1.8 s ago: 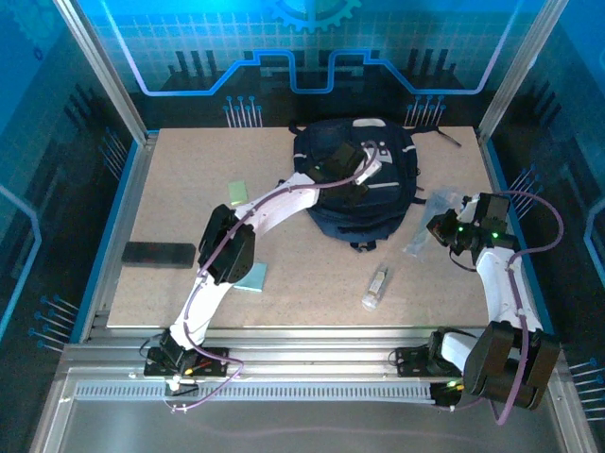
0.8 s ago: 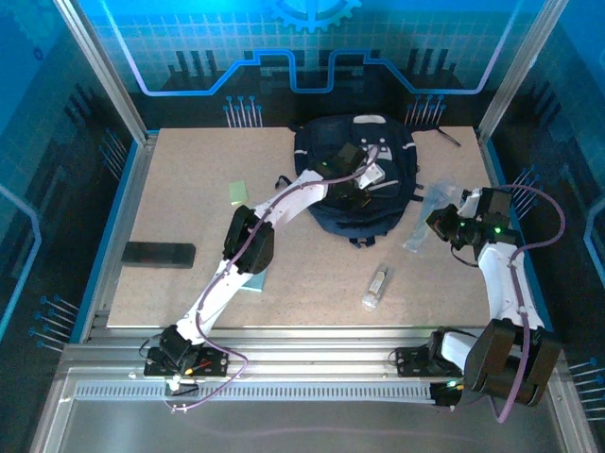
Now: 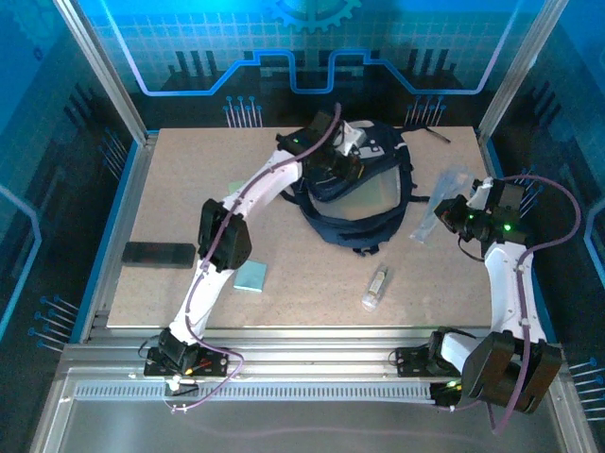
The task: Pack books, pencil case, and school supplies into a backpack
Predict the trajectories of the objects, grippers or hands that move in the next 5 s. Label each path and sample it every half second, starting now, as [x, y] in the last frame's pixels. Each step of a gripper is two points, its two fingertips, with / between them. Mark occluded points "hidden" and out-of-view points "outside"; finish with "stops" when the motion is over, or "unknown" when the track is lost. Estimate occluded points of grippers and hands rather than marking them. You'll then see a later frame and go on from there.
navy blue backpack: [354, 181] [344, 187] [344, 187] [343, 187] [342, 188] [339, 190] stops
clear plastic stationery pouch: [442, 204] [389, 196] [353, 196] hidden hidden hidden hidden hidden hidden hidden hidden
black pencil case: [159, 255] [159, 255] [159, 255] [159, 255] [159, 255] [159, 255] [159, 255] [159, 255] [159, 254] [160, 252] [205, 228]
left gripper: [361, 172]/[358, 176] [359, 159]/[357, 162] [359, 155]/[357, 159] [358, 150]/[356, 155] [354, 160]/[351, 164] [345, 167]/[335, 172] [282, 189]/[264, 205] [205, 216]/[179, 245] [175, 227]/[150, 269] [173, 234]/[154, 266] [218, 214]/[202, 239]
right gripper: [436, 210]/[440, 216] [385, 200]/[389, 206] [356, 193]/[359, 199] [350, 182]/[349, 196] [365, 188]/[366, 200] [379, 193]/[382, 205] [373, 196]/[377, 208] [362, 200]/[367, 211] [359, 200]/[363, 211] [361, 202]/[365, 213] [344, 199]/[349, 210]

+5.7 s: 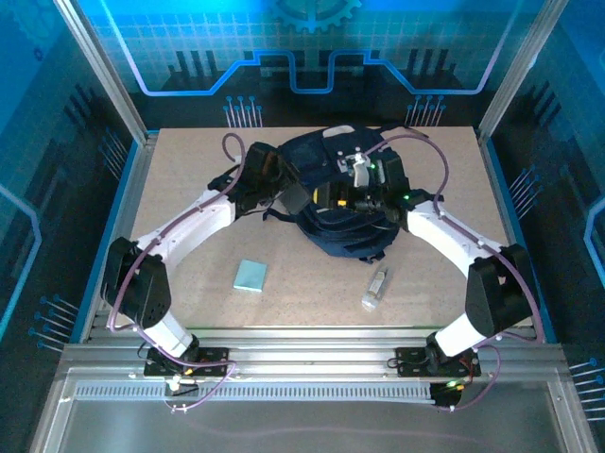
black pencil case: [285, 186] [295, 187] [330, 182] [396, 179] [429, 190] [426, 196] [438, 195] [399, 193] [360, 191] hidden hidden
left gripper: [298, 178]/[285, 193] [309, 176]/[296, 190] [327, 167]/[314, 178] [352, 177]/[338, 184] [362, 212]/[351, 218] [360, 215]/[353, 222] [360, 195]/[355, 200] [360, 180]/[356, 185] [359, 165]/[356, 169] [366, 160]/[361, 164] [376, 161]/[370, 166]
right gripper: [315, 193]/[321, 205] [309, 193]/[314, 201] [332, 189]/[336, 196] [394, 191]/[397, 199] [427, 203]/[431, 210] [425, 210]/[429, 216] [434, 209]/[438, 215] [400, 203]/[404, 210] [367, 198]/[371, 204] [371, 191]/[374, 199] [400, 183]/[402, 195]

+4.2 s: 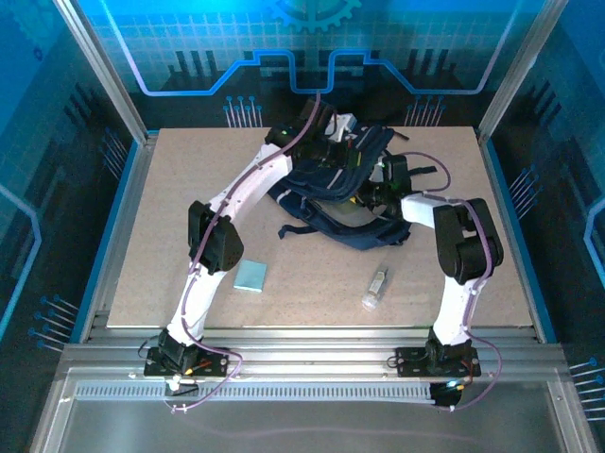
left gripper: [359, 159]/[356, 163] [370, 160]/[365, 165] [363, 165]/[355, 173] [332, 173]/[318, 189] [300, 181]/[281, 205] [297, 184]/[285, 203] [296, 186]/[286, 202] [296, 187]/[287, 200] [295, 188]/[288, 199] [294, 173]/[287, 183] [301, 180]/[286, 201]
right gripper: [354, 196]/[357, 202] [382, 188]/[385, 198] [390, 187]/[392, 200] [366, 198]/[369, 210] [342, 209]/[346, 221] [320, 216]/[325, 228] [318, 221]/[322, 230] [321, 224]/[324, 232] [324, 227]/[327, 233] [345, 225]/[347, 230] [325, 211]/[327, 216]

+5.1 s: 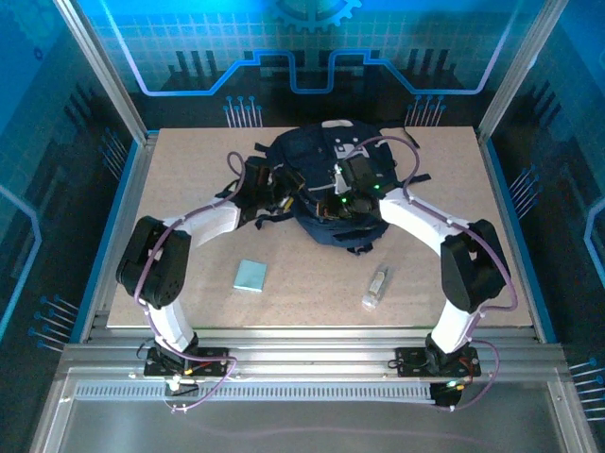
navy blue backpack: [336, 182] [336, 183] [335, 183] [334, 182] [330, 176] [330, 176] [327, 176] [323, 176] [320, 176] [328, 178] [344, 180]
left gripper: [302, 183]/[286, 207] [309, 195]/[302, 203] [309, 194]/[302, 202] [301, 188]/[293, 198] [293, 172]/[276, 188] [312, 186]/[293, 206] [321, 189]/[303, 210] [327, 191]/[309, 212] [325, 191]/[305, 217] [324, 190]/[307, 214] [318, 192]/[311, 200]
right gripper: [319, 208]/[320, 212] [316, 211]/[318, 216] [353, 214]/[355, 219] [386, 206]/[388, 211] [359, 209]/[362, 215] [362, 190]/[368, 199] [360, 187]/[373, 197] [341, 187]/[361, 200] [346, 182]/[356, 193] [345, 187]/[354, 197] [345, 196]/[354, 205]

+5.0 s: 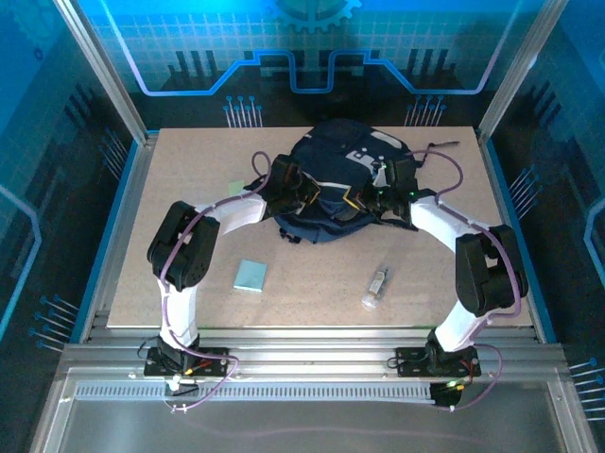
left gripper: [318, 192]/[311, 200] [322, 187]/[315, 196] [324, 184]/[317, 194] [323, 183]/[317, 192] [321, 181]/[315, 190] [318, 180]/[312, 189] [314, 179]/[307, 188] [310, 179]/[304, 188] [311, 180]/[305, 189] [312, 181]/[306, 190] [316, 180]/[305, 198]
right gripper: [345, 196]/[354, 205] [341, 194]/[352, 209] [335, 209]/[343, 219] [335, 208]/[339, 214] [336, 209]/[338, 214] [334, 211]/[338, 217] [330, 211]/[338, 220] [327, 211]/[338, 221] [332, 211]/[339, 219] [337, 211]/[341, 217] [338, 206]/[341, 212]

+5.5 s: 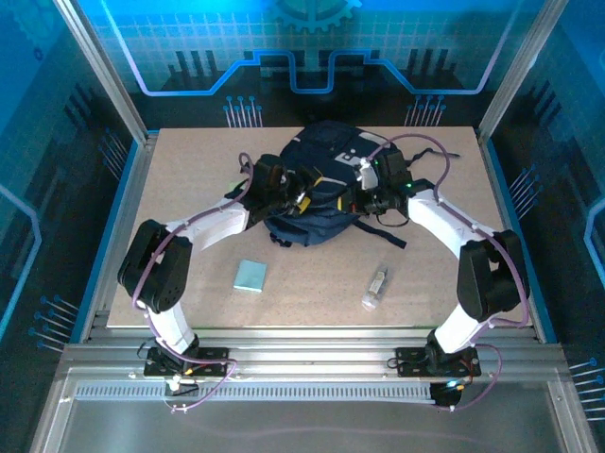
navy blue backpack: [330, 181] [330, 182] [329, 183] [330, 186] [331, 191] [332, 193] [334, 193] [337, 193] stops
left gripper: [320, 178]/[303, 207] [318, 182]/[303, 210] [316, 192]/[304, 213] [319, 204]/[313, 214] [317, 207]/[311, 216] [313, 207]/[304, 219] [307, 200]/[292, 219] [296, 211]/[285, 225] [293, 223]/[286, 231] [298, 221]/[291, 229] [301, 219]/[294, 226]
right gripper: [338, 201]/[341, 207] [333, 203]/[336, 208] [331, 208]/[334, 213] [344, 211]/[346, 216] [368, 209]/[370, 214] [371, 204]/[376, 211] [371, 193]/[379, 203] [343, 196]/[354, 209] [321, 205]/[335, 220] [310, 212]/[337, 226] [309, 214]/[334, 227]

